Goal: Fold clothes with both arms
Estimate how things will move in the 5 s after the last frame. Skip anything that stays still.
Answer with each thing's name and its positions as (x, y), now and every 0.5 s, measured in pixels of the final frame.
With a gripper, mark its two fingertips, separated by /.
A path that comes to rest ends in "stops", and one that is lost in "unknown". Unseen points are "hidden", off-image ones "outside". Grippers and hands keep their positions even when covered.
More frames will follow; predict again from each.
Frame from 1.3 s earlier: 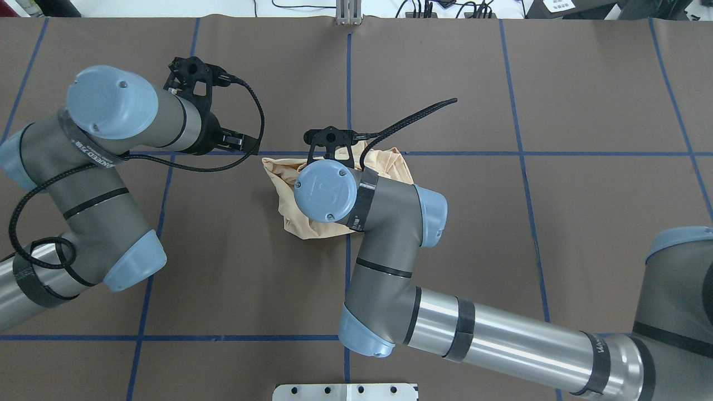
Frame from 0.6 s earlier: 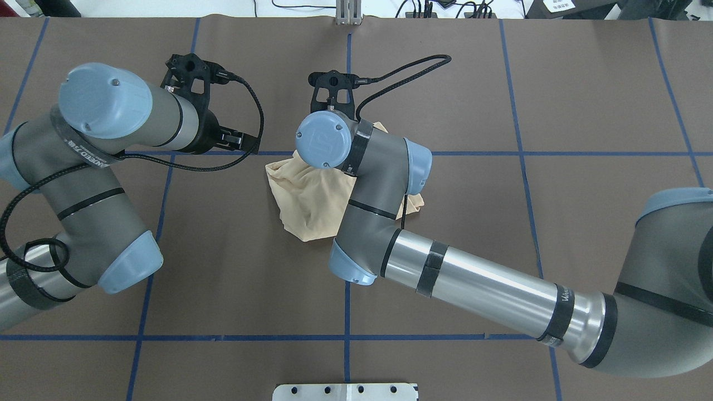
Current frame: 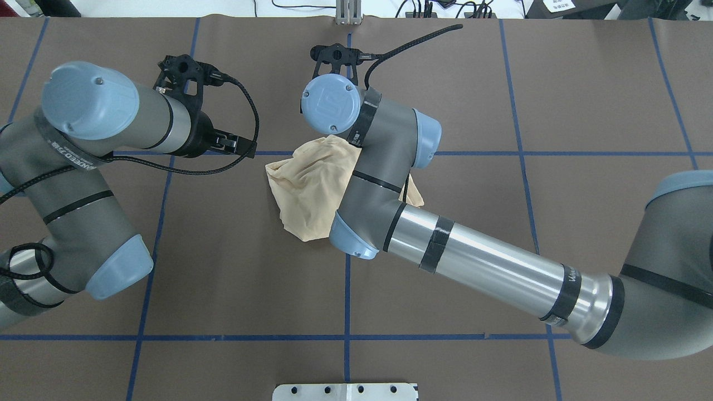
robot's left gripper: (206, 140)/(249, 151) (153, 147)/(196, 162) (22, 118)/(69, 143) outside outside outside outside outside stops
robot's right gripper: (334, 110)/(339, 110) (384, 118)/(425, 118) (523, 134)/(573, 126) outside outside outside outside stops

